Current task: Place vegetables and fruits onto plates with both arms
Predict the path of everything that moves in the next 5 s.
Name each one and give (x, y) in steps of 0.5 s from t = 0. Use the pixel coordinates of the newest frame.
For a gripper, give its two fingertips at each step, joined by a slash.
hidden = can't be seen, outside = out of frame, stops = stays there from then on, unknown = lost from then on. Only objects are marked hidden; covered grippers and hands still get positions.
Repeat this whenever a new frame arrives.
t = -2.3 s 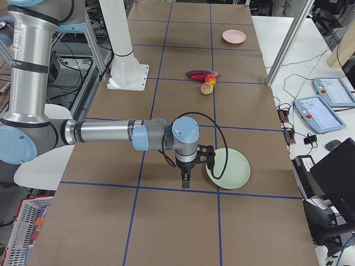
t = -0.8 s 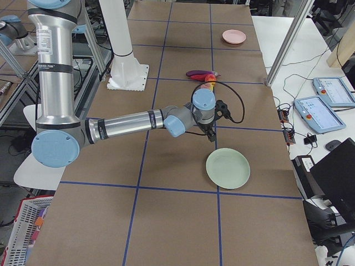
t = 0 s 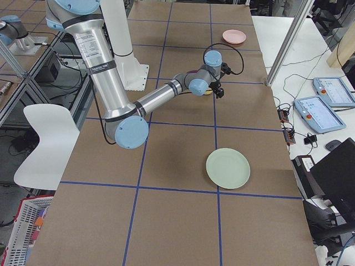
yellow-pink peach: (207, 88) (207, 88) (207, 88) (207, 88) (207, 88) (211, 94) (218, 103) (225, 112) (225, 127) (220, 145) (215, 164)
robot's right gripper: (206, 87)/(217, 96) (207, 80)/(218, 86) (204, 83)/(215, 88) (202, 84)/(213, 88) (202, 85)/(212, 89) (203, 85)/(211, 89) (212, 86)/(218, 92) (225, 110)/(231, 119) (222, 145)/(228, 156) (220, 152)/(229, 166) (228, 121)/(237, 133)

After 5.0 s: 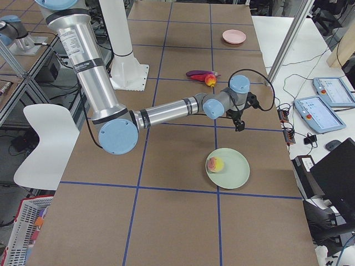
red-yellow pomegranate: (210, 80) (210, 80) (210, 80) (210, 80) (210, 80) (210, 80) (210, 80) (210, 80) (210, 80) (210, 80) (220, 88)
robot's right gripper: (228, 118)/(237, 131) (218, 83)/(225, 94) (209, 69)/(215, 78) (206, 70)/(211, 78) (206, 74)/(212, 81) (207, 74)/(212, 81) (207, 74)/(213, 81) (207, 75)/(213, 82) (208, 75)/(213, 82) (208, 76)/(213, 82) (216, 77)/(221, 84)

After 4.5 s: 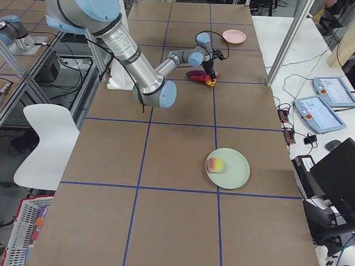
red-yellow pomegranate: (210, 80) (221, 88) (228, 111) (233, 141) (236, 163) (238, 168) (239, 172) stops
robot's left gripper: outside/(189, 2) outside/(189, 2) outside/(189, 2) outside/(189, 2) outside/(189, 1) outside/(195, 0) outside/(205, 2) (207, 20)/(205, 24) (202, 48)/(202, 54) (194, 64)/(196, 71) (190, 68)/(191, 75)
robot's right gripper: (209, 76)/(213, 81) (217, 79)/(222, 85) (231, 108)/(238, 116) (237, 148)/(242, 158) (235, 153)/(240, 166) (237, 149)/(240, 166) (214, 159)/(215, 178) (206, 161)/(207, 180) stops

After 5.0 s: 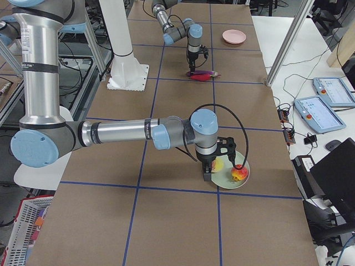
purple eggplant: (202, 73) (202, 73) (212, 61) (222, 49) (231, 39) (240, 33) stops
robot's left gripper: (190, 68)/(191, 75) (189, 71)/(190, 76) (193, 72)/(194, 75) (205, 58)/(206, 61) (220, 38)/(220, 41) (229, 31)/(229, 34) (232, 29)/(233, 35) (220, 47)/(220, 54) (203, 67)/(205, 74) (197, 72)/(199, 80) (199, 74)/(201, 82)

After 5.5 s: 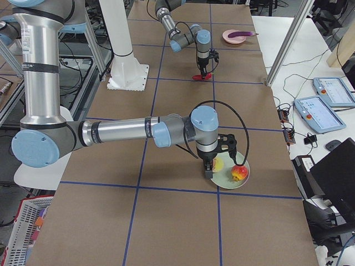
red chili pepper: (202, 77) (220, 54) (233, 35) (234, 30) (229, 37) stops
robot's left gripper: (204, 75)/(204, 78) (221, 57)/(221, 59) (233, 34)/(232, 37) (236, 26)/(234, 31) (234, 22)/(231, 30) (226, 10)/(224, 15) outside/(214, 2) outside outside outside outside

